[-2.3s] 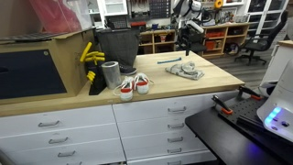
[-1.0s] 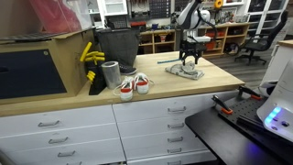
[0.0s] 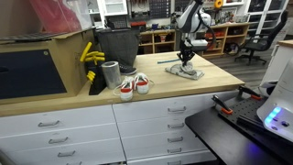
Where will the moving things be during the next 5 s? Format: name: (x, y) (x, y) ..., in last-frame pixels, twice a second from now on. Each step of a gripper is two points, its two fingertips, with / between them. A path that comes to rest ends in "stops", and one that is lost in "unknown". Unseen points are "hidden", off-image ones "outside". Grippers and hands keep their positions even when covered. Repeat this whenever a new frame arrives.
gripper: (185, 66)/(184, 66) (191, 65)/(190, 65) (205, 62)/(204, 62) (203, 58)/(199, 60) (199, 62)/(189, 64) (203, 65)/(197, 67) (197, 71)/(197, 71) (195, 72)/(195, 72) (196, 75)/(196, 75) (198, 75)/(198, 75) (192, 68)/(190, 68)

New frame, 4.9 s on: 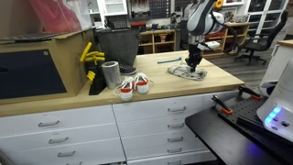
gripper: (194, 72)/(192, 72) (189, 59)/(183, 61) (188, 61)/(178, 64) (186, 63)/(176, 64) (182, 63)/(171, 63) (183, 64)/(172, 64) (181, 68)/(170, 67) (181, 69)/(171, 68) (181, 70)/(171, 69) (178, 68)/(169, 67) (177, 68)/(168, 67)

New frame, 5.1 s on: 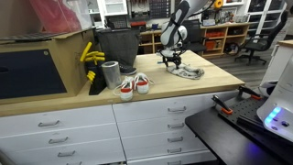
grey patterned cloth: (185, 71) (184, 71) (181, 70) (175, 68) (173, 66) (176, 67) (179, 69) (181, 70) stops
gripper: (177, 69)/(168, 68) (176, 69)/(169, 68) (172, 68)/(170, 68) (167, 64)/(166, 64) (167, 57)/(165, 57) (175, 60)/(173, 60) (184, 66)/(182, 66) (190, 70)/(184, 69) (189, 62)/(176, 59) (185, 50)/(172, 48) (189, 58)/(176, 57)

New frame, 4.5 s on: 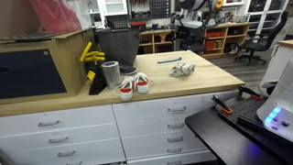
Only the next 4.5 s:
gripper: (185, 51)/(172, 48) (188, 57)/(175, 56) (188, 65)/(182, 66) (184, 70)/(184, 70) (185, 72)/(185, 72) (182, 67)/(179, 67) (182, 57)/(172, 57) (185, 54)/(172, 53) (194, 49)/(182, 48) (191, 46)/(180, 45)

